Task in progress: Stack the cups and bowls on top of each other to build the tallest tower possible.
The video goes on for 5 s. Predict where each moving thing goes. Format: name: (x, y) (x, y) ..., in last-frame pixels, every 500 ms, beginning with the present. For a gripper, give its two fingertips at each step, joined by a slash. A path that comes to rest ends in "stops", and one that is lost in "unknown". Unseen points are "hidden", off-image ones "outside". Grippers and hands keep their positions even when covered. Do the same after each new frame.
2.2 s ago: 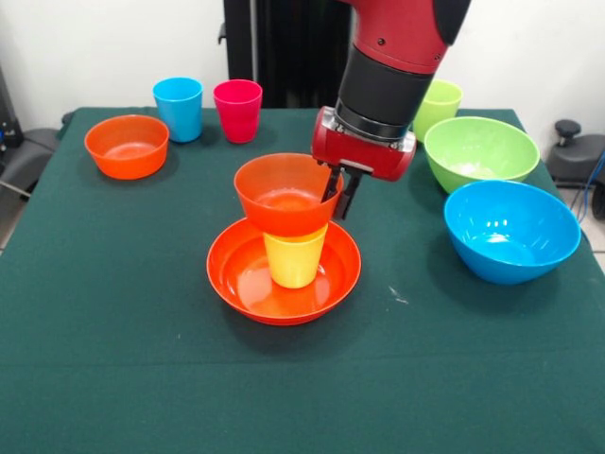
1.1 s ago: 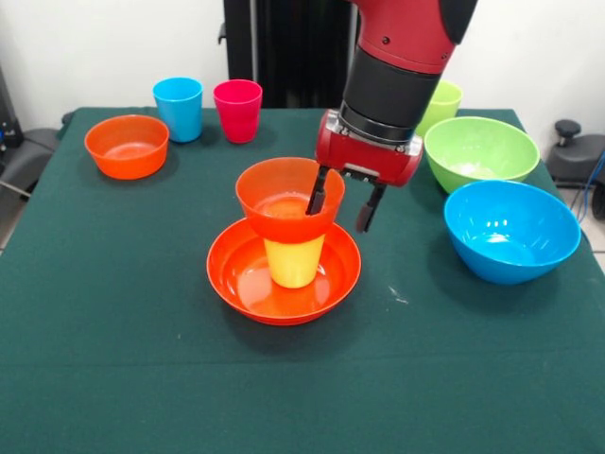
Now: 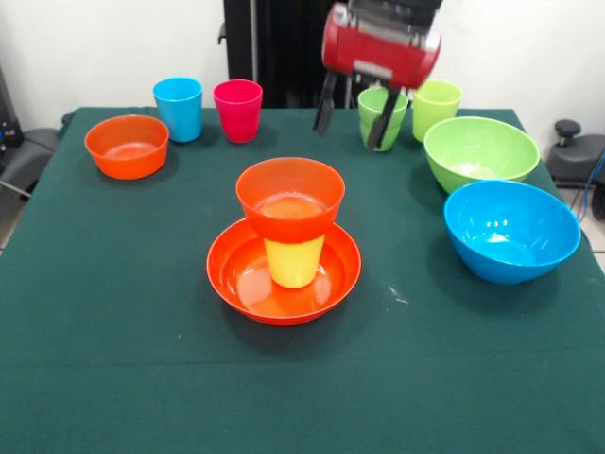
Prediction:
gripper: (367, 153)/(328, 141) (378, 87)/(341, 77) (362, 63)/(329, 55) (349, 60)/(318, 53) (334, 65)/(305, 59) (299, 52)/(272, 47) (320, 40)/(293, 38) (349, 42)/(324, 43) (339, 35)/(314, 37) (317, 30)/(292, 31) (316, 29)/(290, 30)

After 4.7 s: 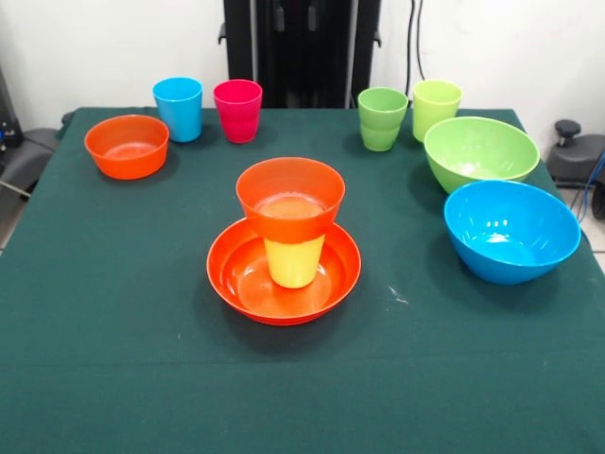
gripper: (314, 29)/(288, 29) (316, 31)/(291, 32) (313, 44)/(289, 46) (311, 55)/(286, 57) (302, 57)/(278, 59) (294, 59)/(269, 61) (300, 61)/(275, 63) (299, 67)/(274, 69) (294, 72)/(268, 74) (286, 72)/(260, 74) (285, 74)/(259, 76)

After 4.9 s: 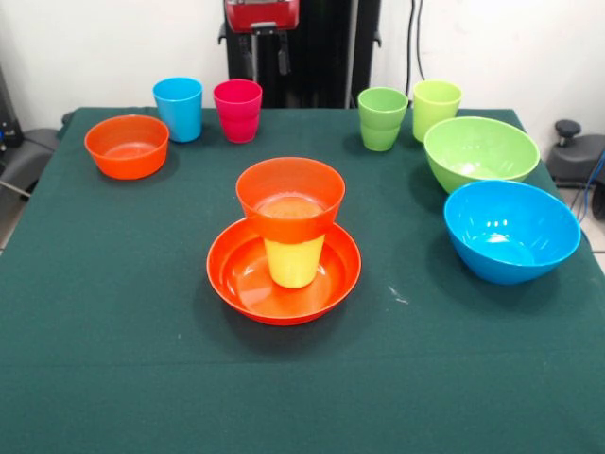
pink cup: (238, 111) (238, 111) (238, 111) (238, 111) (238, 111) (238, 110) (231, 108) (230, 105) (222, 102) (207, 99) (205, 94)
blue cup: (179, 109) (179, 109) (179, 109) (179, 109) (179, 109) (179, 109) (179, 109) (178, 108) (169, 103) (137, 102) (126, 101)
gripper: (285, 73)/(258, 75) (288, 75)/(261, 78) (292, 79)/(265, 82) (285, 79)/(258, 81) (277, 82)/(250, 82) (265, 95)/(238, 94) (249, 113)/(221, 112) (249, 114)/(223, 113) (238, 105)/(227, 104) (232, 101)/(232, 101) (233, 98)/(233, 98)

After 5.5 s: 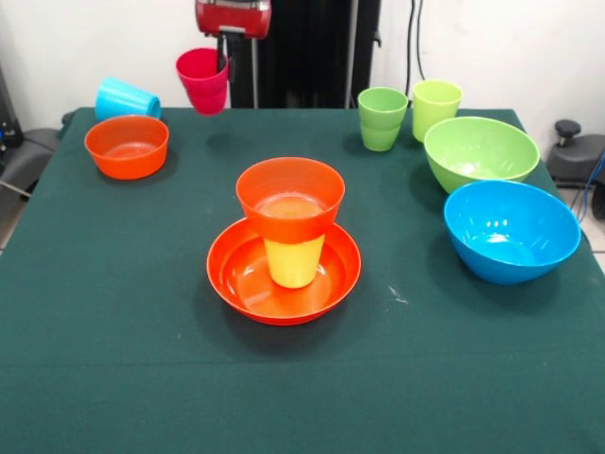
pink cup: (203, 80) (204, 74) (216, 85) (218, 73) (257, 52) (305, 60) (283, 62) (239, 57) (259, 61) (279, 65) (267, 63)
gripper: (231, 83)/(231, 83) (233, 75)/(233, 75) (244, 85)/(244, 85) (243, 80)/(243, 80) (288, 53)/(288, 53) (354, 64)/(354, 64) (319, 64)/(319, 64) (259, 57)/(259, 57) (293, 64)/(293, 64) (312, 65)/(312, 65) (299, 64)/(299, 64)

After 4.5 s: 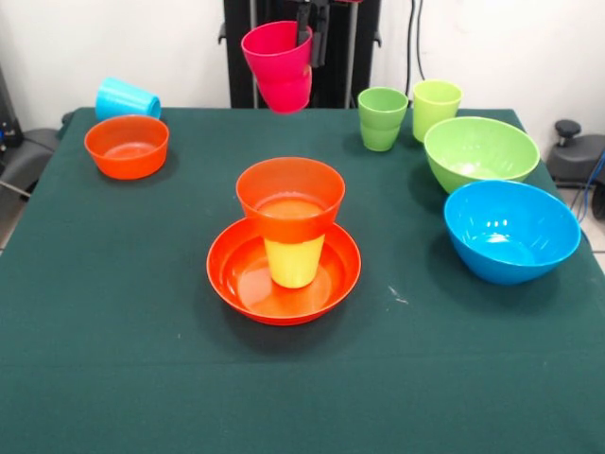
pink cup: (279, 65) (267, 63) (271, 66) (268, 84) (271, 100) (274, 107) (274, 113) (272, 121) (272, 130) (280, 137) (274, 134)
gripper: (312, 65)/(312, 65) (299, 64)/(299, 64) (303, 66)/(303, 66) (301, 79)/(301, 79) (301, 102)/(301, 102) (305, 109)/(305, 109) (304, 114)/(304, 114) (302, 124)/(302, 124) (302, 134)/(302, 134) (308, 140)/(308, 140) (303, 138)/(303, 138)

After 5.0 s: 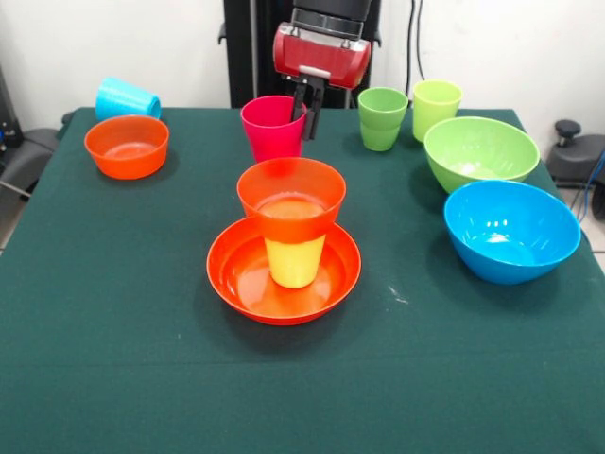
pink cup: (274, 134) (265, 107) (251, 68) (247, 48) (250, 52) (254, 75) (267, 109) (281, 132) (304, 143) (306, 148) (298, 148)
gripper: (303, 138)/(303, 138) (292, 108)/(292, 108) (275, 62)/(275, 62) (276, 43)/(276, 43) (278, 48)/(278, 48) (284, 76)/(284, 76) (296, 109)/(296, 109) (314, 135)/(314, 135) (338, 146)/(338, 146) (339, 151)/(339, 151) (331, 151)/(331, 151)

